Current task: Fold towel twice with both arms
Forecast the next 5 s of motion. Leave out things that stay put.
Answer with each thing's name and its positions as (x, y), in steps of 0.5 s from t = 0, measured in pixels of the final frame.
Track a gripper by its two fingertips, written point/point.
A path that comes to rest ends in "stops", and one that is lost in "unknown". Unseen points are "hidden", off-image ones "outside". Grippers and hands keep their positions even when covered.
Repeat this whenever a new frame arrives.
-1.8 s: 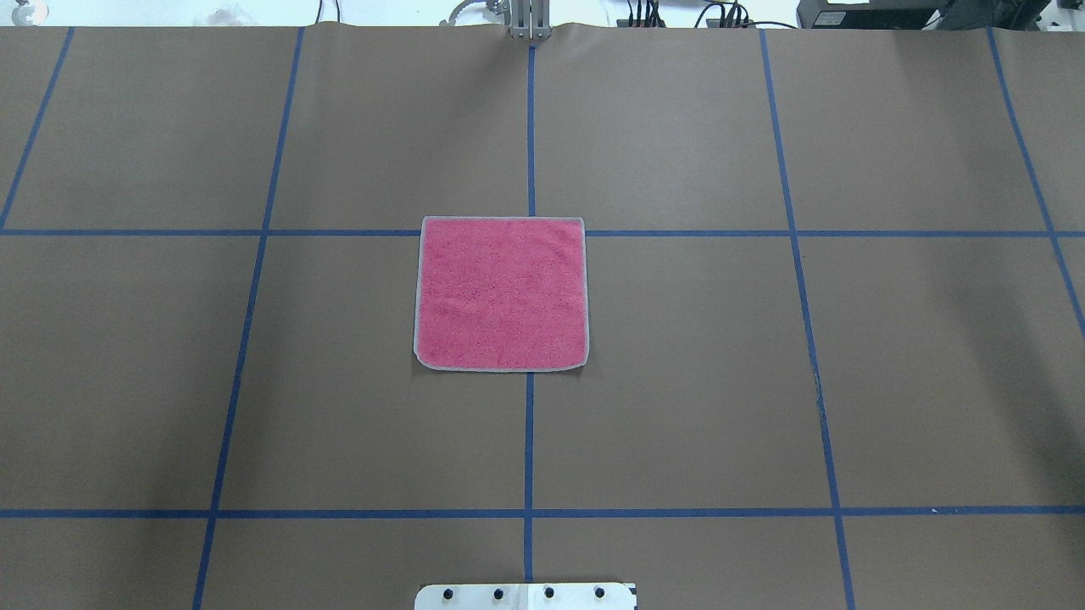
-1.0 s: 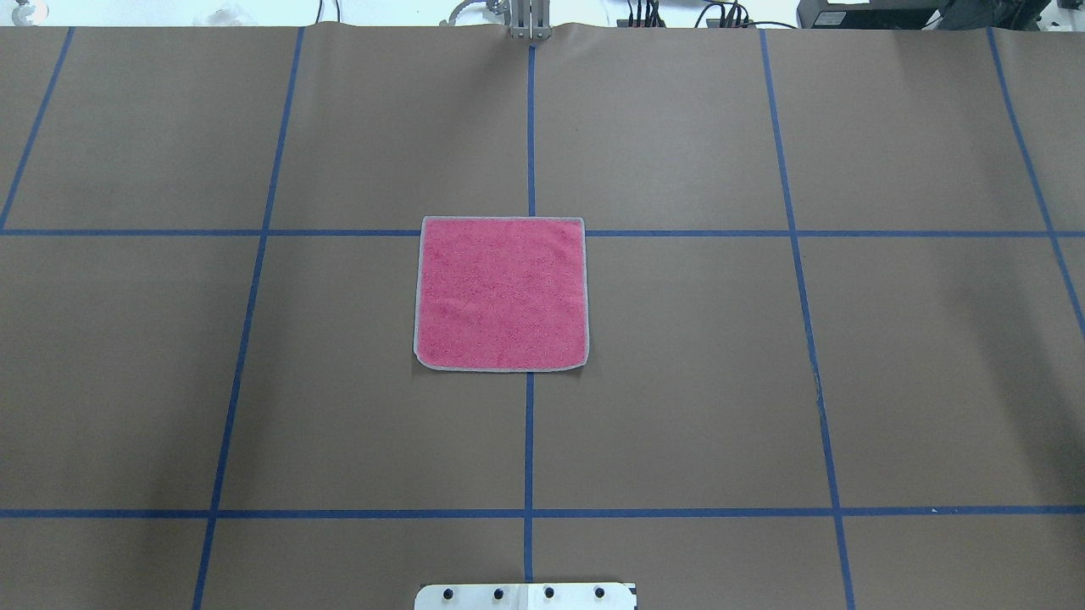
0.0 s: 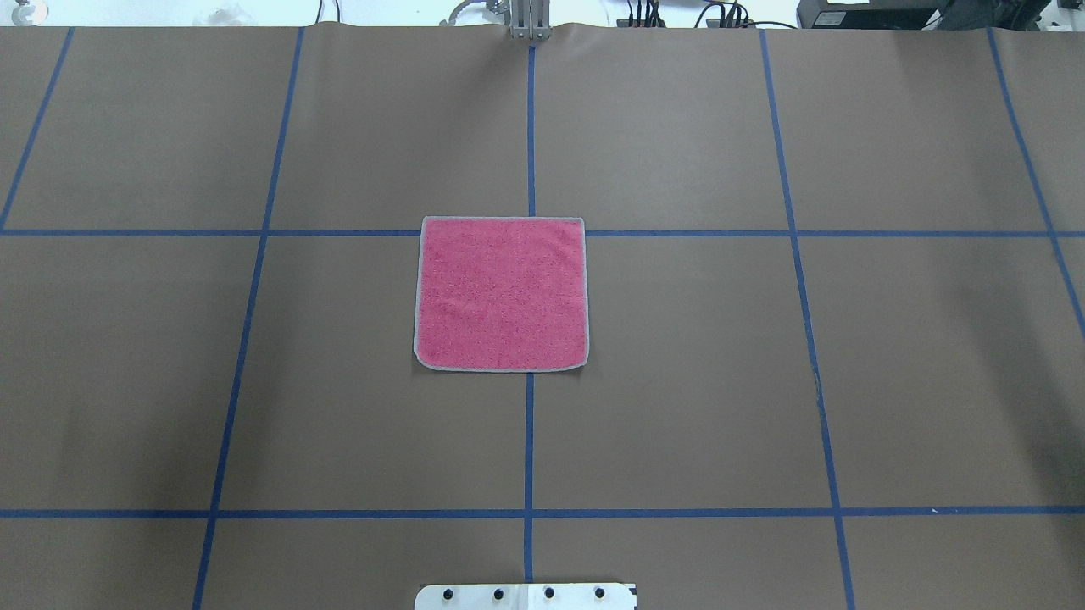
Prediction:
robot's left gripper: outside outside/(27, 274) (149, 309)/(209, 275) (269, 346)/(326, 308) (300, 351)/(356, 313) (308, 347)/(364, 309) (313, 346)/(368, 309) stops
robot's right gripper: outside outside outside (983, 269)/(1042, 281) (807, 273)/(863, 297) (660, 325)/(715, 354) (576, 343)/(625, 376) (571, 347)/(608, 373) (575, 351)/(599, 369) stops

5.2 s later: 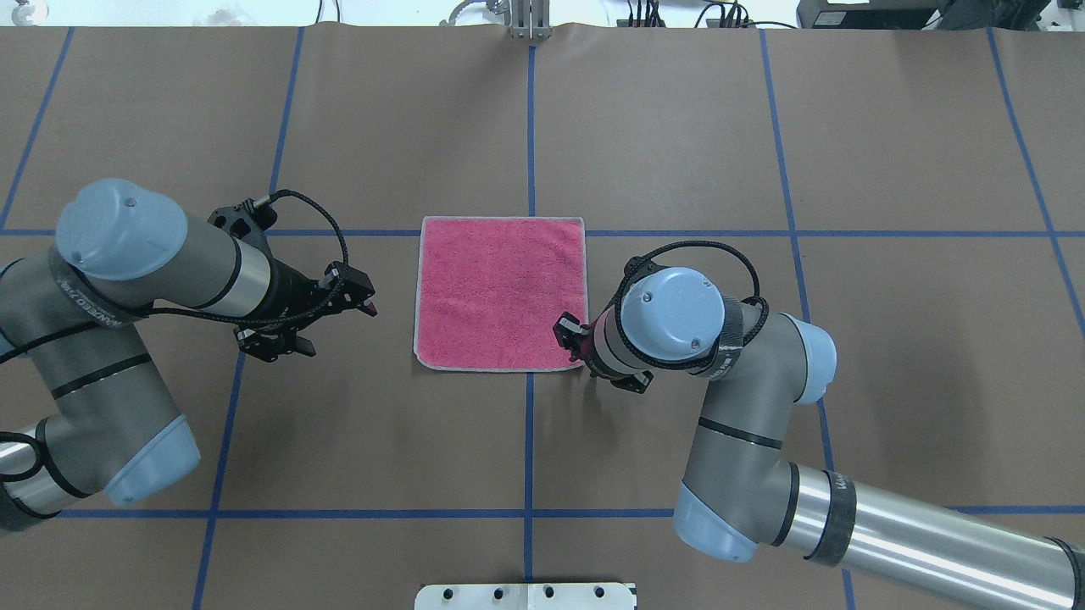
pink and grey towel: (502, 293) (502, 293) (505, 296) (516, 306) (520, 310) (522, 312) (522, 312) (522, 312) (524, 312) (532, 319) (540, 328)
robot's left gripper: (317, 349)/(373, 312) (316, 347)/(372, 310) (318, 346)/(373, 309) (342, 354)/(397, 317) (386, 383)/(441, 346) (411, 405)/(450, 380) (426, 401)/(452, 385) (433, 398)/(452, 386) (446, 391)/(446, 391) (452, 390)/(452, 390) (462, 394)/(462, 394)
robot's right gripper: (575, 359)/(594, 372) (577, 367)/(591, 377) (586, 368)/(586, 368) (605, 371)/(605, 371) (606, 381)/(606, 381) (605, 383)/(605, 383) (606, 383)/(606, 383) (605, 383)/(605, 383) (606, 383)/(606, 383) (612, 390)/(612, 390) (619, 405)/(619, 405)

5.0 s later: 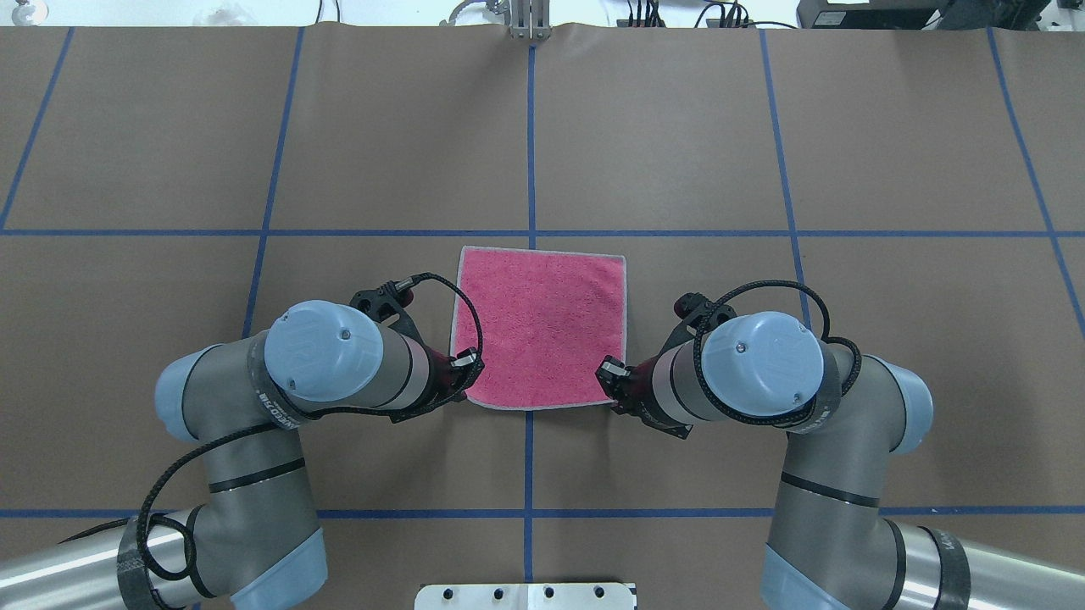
pink and grey towel: (541, 329) (541, 324) (541, 305) (541, 300) (541, 294) (539, 288) (539, 286) stops
robot's left gripper: (462, 394)/(462, 394) (472, 382)/(472, 382) (479, 306)/(479, 306) (475, 274)/(475, 274) (474, 266)/(474, 266) (471, 259)/(471, 259) (468, 252)/(468, 252) (464, 251)/(464, 251) stops
robot's right gripper: (619, 405)/(619, 405) (622, 387)/(622, 387) (627, 341)/(627, 341) (619, 311)/(619, 311) (615, 282)/(615, 282) (616, 264)/(616, 264) (617, 261)/(617, 261) (618, 262)/(618, 262) (614, 259)/(614, 259) stops

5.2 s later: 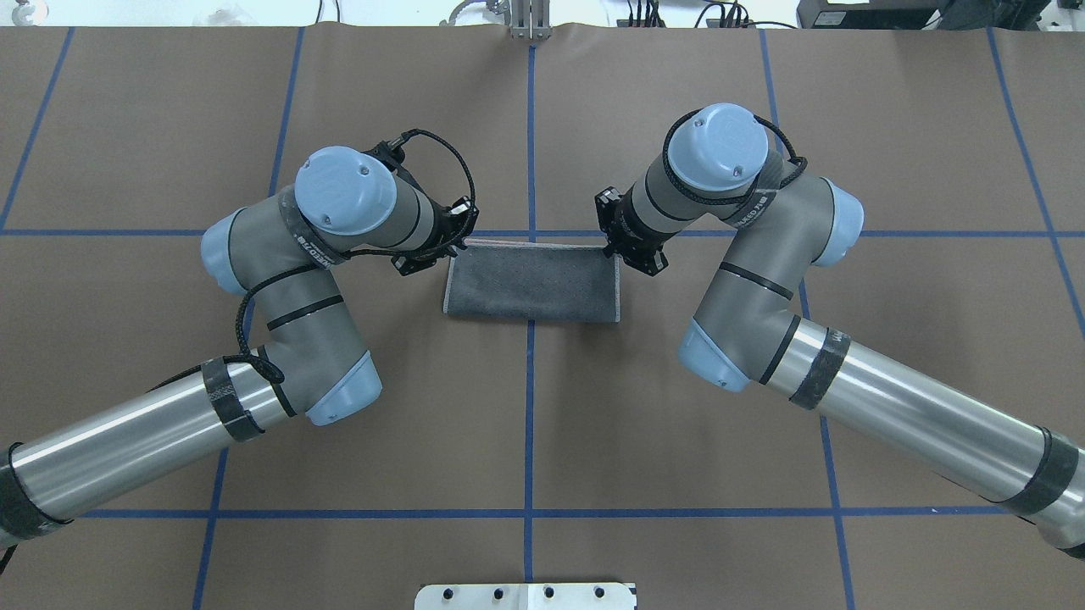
pink and grey towel: (532, 281) (532, 281) (532, 281) (532, 281) (532, 281) (532, 281) (532, 281) (532, 281) (532, 281) (530, 283) (529, 307)
robot's left gripper: (457, 251)/(461, 248) (439, 263)/(474, 234) (442, 258)/(478, 227) (442, 251)/(478, 219) (438, 239)/(474, 207) (435, 236)/(474, 200) stops
robot's right gripper: (611, 252)/(611, 252) (605, 238)/(612, 249) (601, 229)/(617, 252) (605, 265)/(618, 287) (598, 279)/(610, 304) (597, 291)/(609, 316) (596, 298)/(607, 323) (601, 303)/(612, 327) (606, 313)/(608, 317) (604, 314)/(604, 314) (596, 347)/(596, 347)

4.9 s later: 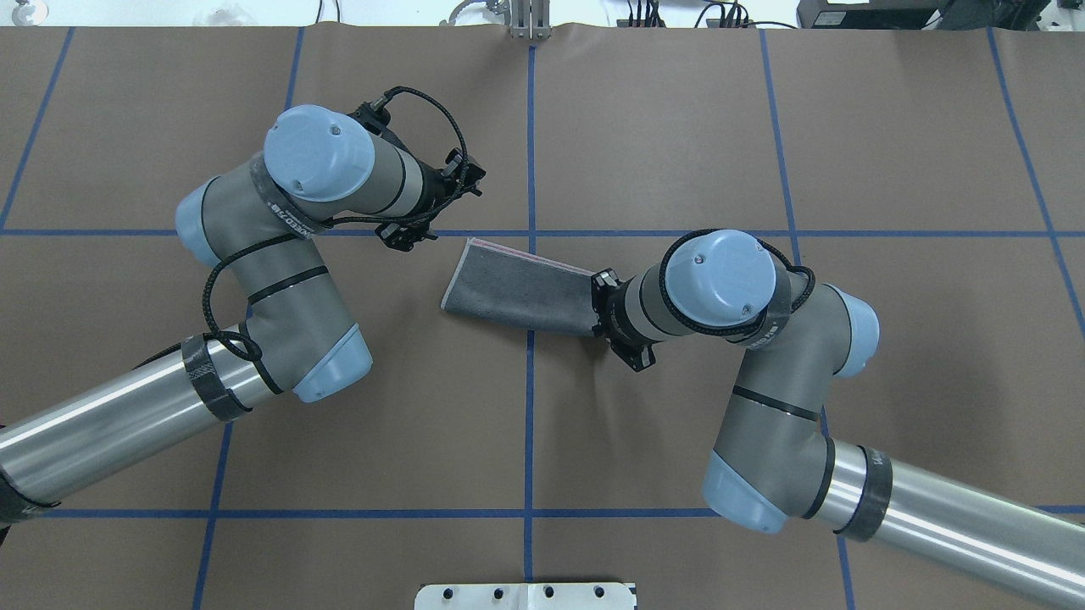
pink and grey towel: (527, 290) (533, 348) (539, 386) (539, 386) (539, 386) (539, 386) (539, 386) (539, 386) (538, 386) (533, 375) (525, 349)
robot's left gripper: (435, 234)/(476, 193) (439, 234)/(481, 192) (443, 238)/(485, 196) (436, 276)/(478, 237) (458, 323)/(495, 296) (467, 339)/(494, 322) (459, 348)/(483, 333) (460, 347)/(479, 336) (470, 340)/(470, 340) (471, 321)/(471, 320) (484, 278)/(484, 278)
robot's right gripper: (600, 330)/(600, 331) (568, 414)/(569, 416) (555, 421)/(571, 452) (602, 309)/(638, 371) (654, 245)/(694, 301) (660, 239)/(701, 294) (662, 241)/(703, 295) (664, 246)/(704, 300) stops

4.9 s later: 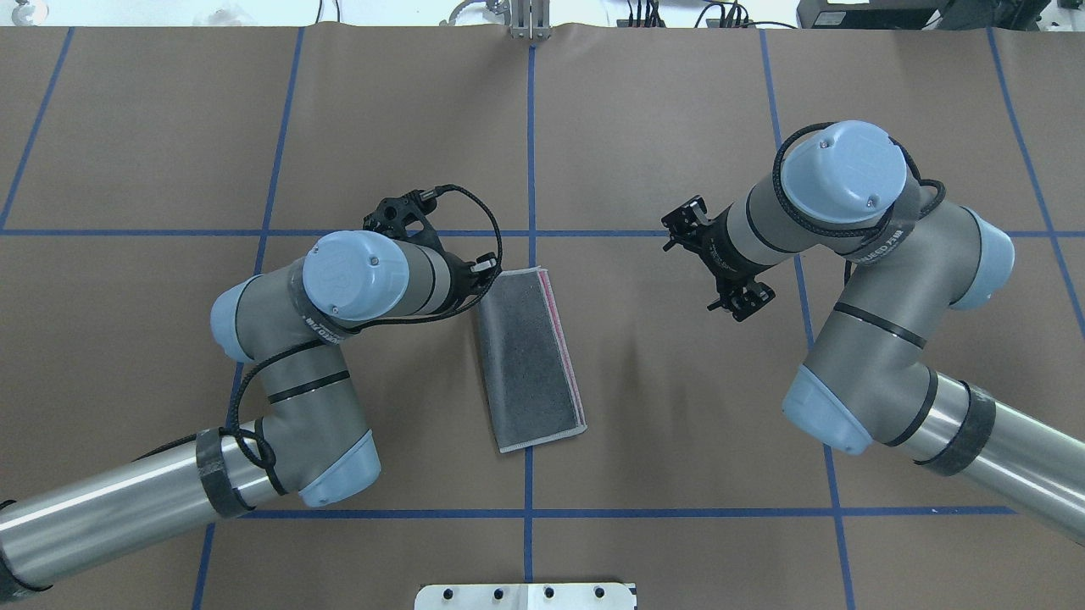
pink and grey towel: (527, 358) (520, 321) stops
robot's left gripper: (479, 290)/(479, 290) (496, 245)/(496, 245) (477, 244)/(513, 225) (416, 295)/(467, 264) (428, 358)/(478, 322) (447, 393)/(498, 359) (463, 396)/(509, 366) (469, 395)/(503, 372) (472, 394)/(501, 375) stops

